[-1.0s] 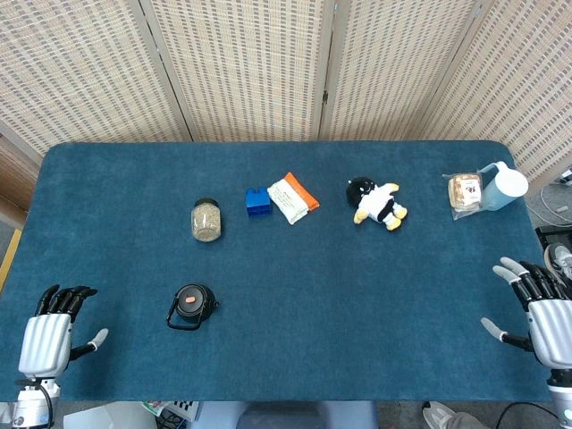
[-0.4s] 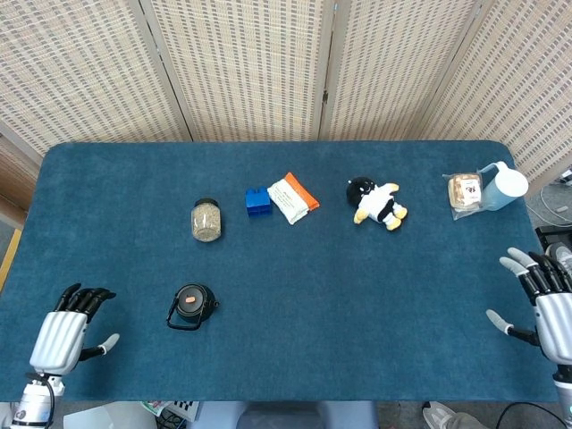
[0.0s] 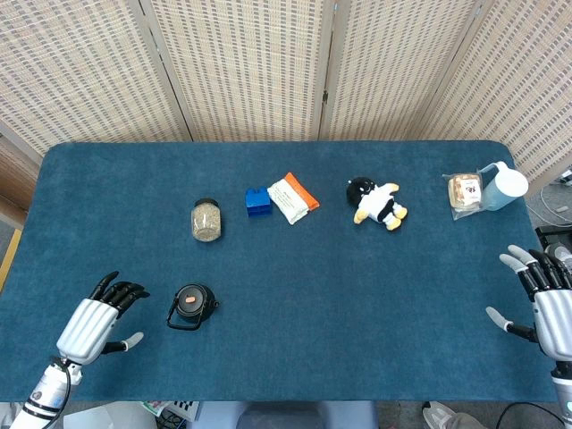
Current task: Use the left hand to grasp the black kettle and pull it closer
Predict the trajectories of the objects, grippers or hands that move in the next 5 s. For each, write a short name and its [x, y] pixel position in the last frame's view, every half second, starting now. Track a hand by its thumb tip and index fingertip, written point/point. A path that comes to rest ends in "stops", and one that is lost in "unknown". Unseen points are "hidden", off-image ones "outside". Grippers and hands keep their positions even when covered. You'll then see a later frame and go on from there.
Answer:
left robot hand: [141, 334]/[148, 294] [181, 338]/[195, 307] [199, 349]/[217, 322] [195, 349]/[213, 324] [185, 346]/[201, 319] [175, 342]/[190, 315] [172, 335]/[181, 312] [170, 335]/[174, 312] [171, 336]/[177, 314] stops
right robot hand: [488, 308]/[500, 256] [491, 308]/[504, 256] [494, 311]/[509, 259] [493, 311]/[507, 259] [493, 312]/[507, 260] [493, 313]/[508, 261] [494, 311]/[509, 259] [496, 301]/[515, 248] [501, 301]/[524, 246] stops

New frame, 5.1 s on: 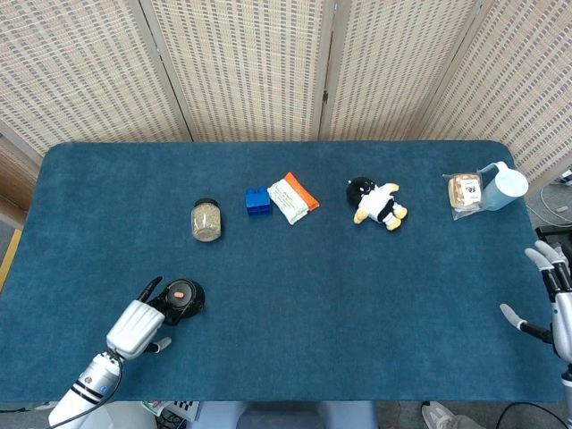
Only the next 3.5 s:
black kettle: [183, 299] [184, 302] [183, 306] [180, 314] [178, 319] [171, 315] [167, 313] [164, 312]
left robot hand: [170, 340]/[175, 317] [175, 344]/[178, 322] [179, 338]/[175, 322] [194, 336]/[179, 318] [192, 322]/[172, 310] [182, 310]/[166, 305] [173, 305]/[163, 303] [171, 305]/[161, 302]
right robot hand: [501, 306]/[525, 250] [504, 307]/[530, 252] [508, 306]/[534, 251] [510, 303]/[537, 249] stops

